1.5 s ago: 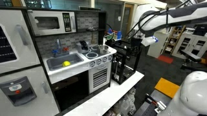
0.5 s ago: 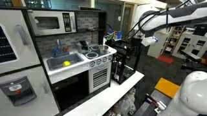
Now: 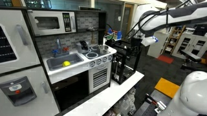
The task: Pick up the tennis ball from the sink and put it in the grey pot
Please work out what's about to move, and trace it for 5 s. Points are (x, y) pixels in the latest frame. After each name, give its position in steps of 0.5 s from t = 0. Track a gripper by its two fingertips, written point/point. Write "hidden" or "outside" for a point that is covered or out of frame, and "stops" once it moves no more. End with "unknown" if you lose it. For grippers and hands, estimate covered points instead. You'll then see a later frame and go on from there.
gripper: (135, 56)/(129, 60) (134, 55)/(127, 58) (123, 51)/(116, 55) (110, 50)/(102, 53) (99, 51)/(91, 55) (91, 52)/(82, 56) (90, 52)/(81, 55) (90, 52)/(81, 55) (90, 52)/(81, 55) (90, 52)/(82, 55) (86, 54)/(77, 57)

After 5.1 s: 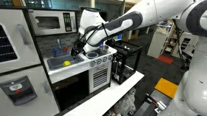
gripper: (83, 55)/(75, 58) (77, 55)/(67, 59) (75, 56)/(66, 60) (74, 59)/(64, 63) (72, 60)/(63, 64) (71, 61)/(61, 65) (70, 60)/(60, 64) (70, 60)/(60, 64) (70, 61)/(60, 65) (69, 62)/(62, 65) (68, 62)/(62, 65)

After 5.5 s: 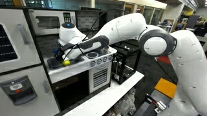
yellow tennis ball: (66, 63) (66, 57) (67, 54) (70, 52) (75, 53) (85, 51) (95, 48) (103, 46) (107, 44) (109, 42) (107, 43)
gripper: (68, 59)/(61, 62) (67, 53)/(60, 55) (68, 51)/(61, 53) (71, 49)/(64, 52) (75, 50)/(69, 52) (84, 49)/(79, 52) (95, 46)/(90, 48) (103, 44)/(98, 46) (109, 42)/(105, 44) (110, 40)/(105, 42) (108, 41)/(103, 42)

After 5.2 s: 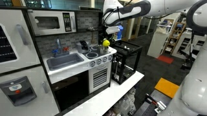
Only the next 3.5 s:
yellow tennis ball: (106, 43) (105, 44) (104, 46) (103, 47) (101, 47) stops
gripper: (107, 41)/(102, 43) (106, 43)/(101, 45) (106, 44)/(101, 46) (104, 44)/(99, 46) (102, 45)/(98, 47) (102, 43)/(95, 46) (101, 41)/(94, 43) (101, 34)/(93, 36)

